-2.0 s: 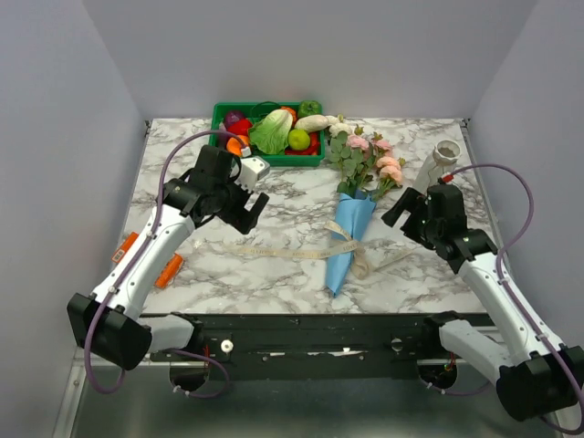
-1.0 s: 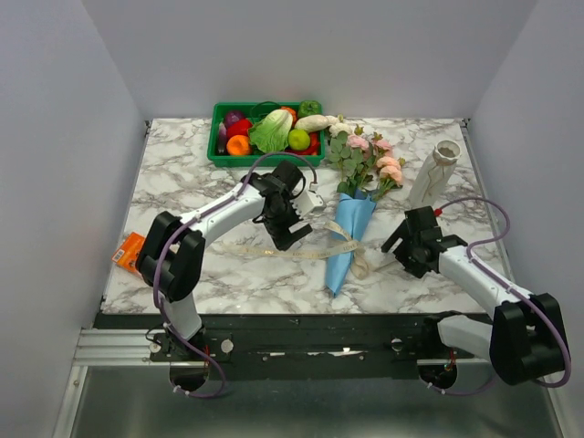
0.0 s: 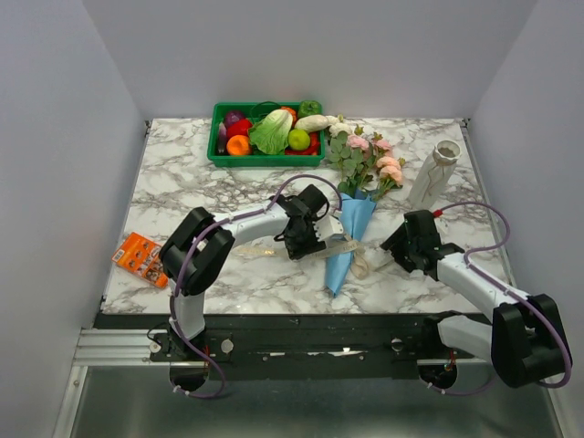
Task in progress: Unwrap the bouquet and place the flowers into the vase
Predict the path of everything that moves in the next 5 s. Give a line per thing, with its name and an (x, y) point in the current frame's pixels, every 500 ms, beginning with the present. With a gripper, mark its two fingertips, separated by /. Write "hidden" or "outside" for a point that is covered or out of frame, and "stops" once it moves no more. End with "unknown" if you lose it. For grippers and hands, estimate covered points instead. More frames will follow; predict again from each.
cream ribbon: (324, 251) (324, 250) (326, 243) (318, 240) (305, 241) (304, 243) (300, 244) stops
robot's left gripper: (295, 243)/(299, 258) (299, 250)/(299, 250) (301, 226)/(301, 226) (243, 176)/(243, 176) (159, 174)/(160, 175) (239, 167)/(261, 190) (329, 172)/(339, 195) (344, 193)/(349, 213) (349, 198)/(352, 217) (352, 204)/(354, 212) (354, 206)/(354, 206)
robot's right gripper: (383, 245)/(396, 258) (386, 251)/(389, 254) (393, 253)/(393, 253) (441, 215)/(441, 215) (491, 212)/(491, 212) (436, 197)/(463, 218) (407, 210)/(431, 222) (410, 206)/(432, 216) (404, 199)/(423, 206) (398, 199)/(413, 203) (398, 200)/(409, 202)

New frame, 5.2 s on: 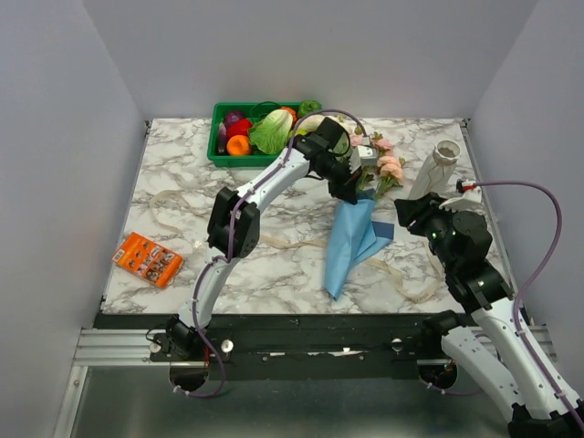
blue wrapping paper: (353, 240) (352, 240) (352, 240) (350, 240) (350, 240) (351, 240) (334, 236) (330, 235) (330, 235) (332, 236) (338, 238)
robot's left gripper: (357, 202)/(357, 202) (358, 171)/(366, 194) (327, 185)/(334, 201) (339, 197)/(341, 207) (346, 196)/(346, 196) (377, 195)/(378, 198) (348, 164)/(363, 183) (271, 200)/(290, 207) (273, 190)/(290, 196) (277, 195)/(288, 200) (290, 195)/(290, 195)

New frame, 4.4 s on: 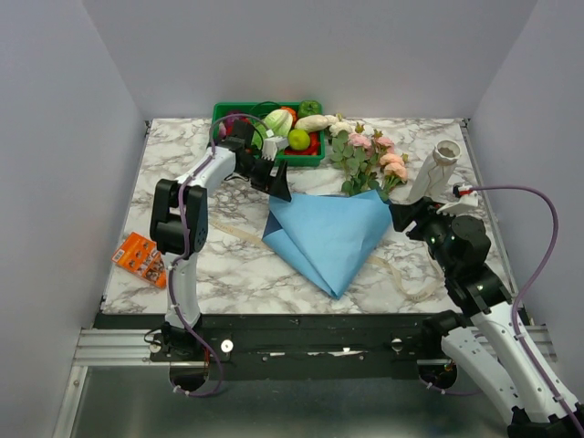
blue wrapping paper: (330, 235) (337, 238) (343, 240) (351, 244) (363, 254) (365, 256) (365, 256) (366, 256) (366, 256) (360, 259) (349, 262)
robot's left gripper: (277, 194)/(290, 199) (286, 195)/(286, 195) (352, 184)/(352, 184) (406, 208)/(412, 226) (391, 198)/(402, 217) (340, 198)/(354, 211) (336, 207)/(347, 218) (342, 212)/(342, 212) (342, 217)/(342, 217) (327, 259)/(325, 262) (312, 258)/(307, 267)
robot's right gripper: (392, 204)/(410, 208) (394, 202)/(410, 205) (417, 184)/(434, 186) (449, 185)/(468, 191) (480, 191)/(501, 199) (452, 196)/(471, 202) (446, 196)/(465, 203) (444, 196)/(461, 201) (434, 193)/(452, 198) (412, 187)/(430, 192) (377, 224)/(384, 222)

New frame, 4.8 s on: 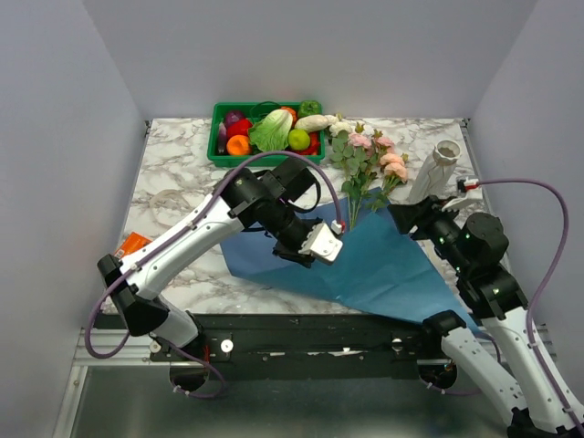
blue wrapping paper: (351, 260) (346, 265) (341, 269) (336, 274) (335, 271) (327, 265) (317, 258) (315, 263) (315, 267) (319, 279) (318, 287)
peach rose stem: (378, 200) (378, 200) (378, 200) (378, 200) (378, 200) (377, 199) (376, 199) (374, 199) (371, 190) (417, 106) (494, 52)
robot's left gripper: (316, 260)/(311, 268) (309, 245)/(304, 254) (302, 167)/(307, 184) (316, 228)/(321, 243) (285, 257)/(289, 270) (269, 232)/(274, 239) (267, 215)/(273, 223) (271, 191)/(279, 203) (262, 195)/(270, 208) (256, 195)/(264, 208) (254, 194)/(263, 207)
robot's right gripper: (389, 205)/(402, 205) (375, 253)/(378, 250) (373, 290)/(375, 287) (372, 236)/(393, 235) (377, 224)/(391, 227) (367, 219)/(382, 222) (367, 209)/(373, 210) (363, 210)/(372, 212) (368, 208)/(368, 208) (410, 135)/(410, 135) (489, 75)/(489, 75)

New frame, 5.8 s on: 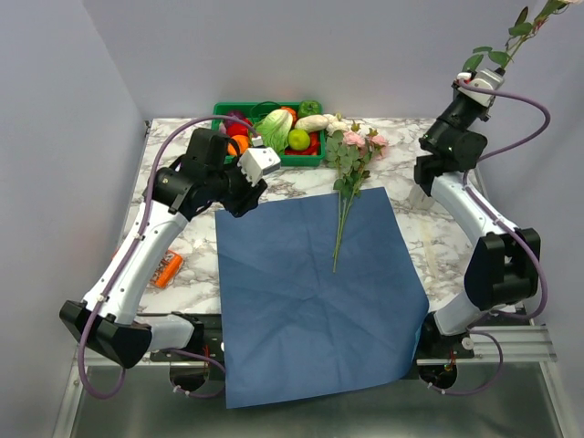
peach rose stem: (513, 47) (507, 54) (478, 78) (459, 117) (469, 141) (465, 145) stops
robot's right gripper: (503, 68)/(503, 68) (495, 72)/(495, 72) (466, 106)/(466, 106) (460, 121)/(486, 136) (437, 121)/(466, 135) (409, 144)/(442, 153) (353, 195)/(376, 197) (348, 200)/(364, 205) (358, 197)/(371, 202) (351, 190)/(362, 195) (354, 195)/(354, 195)

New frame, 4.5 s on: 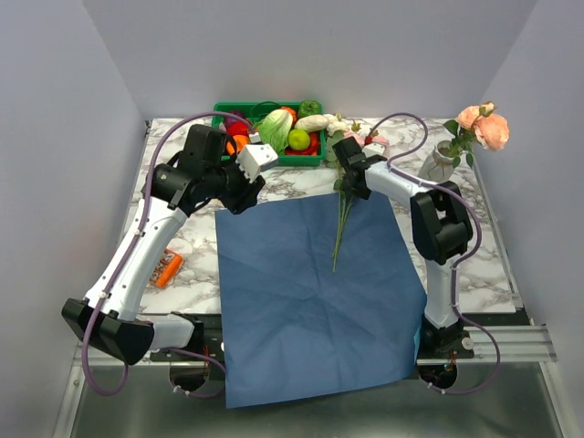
pink rose stem with bud: (354, 181) (354, 181) (360, 151) (407, 84) (463, 47) (470, 44) (459, 59) (453, 87) (451, 119) stops
robot's right gripper: (351, 190)/(362, 195) (354, 195)/(354, 195) (357, 168)/(357, 168) (384, 118)/(384, 118) (473, 51)/(473, 51) (471, 53)/(471, 53) (455, 74)/(455, 74) (451, 93)/(468, 99) (423, 105)/(453, 116) (360, 162)/(384, 168) (342, 189)/(349, 191)

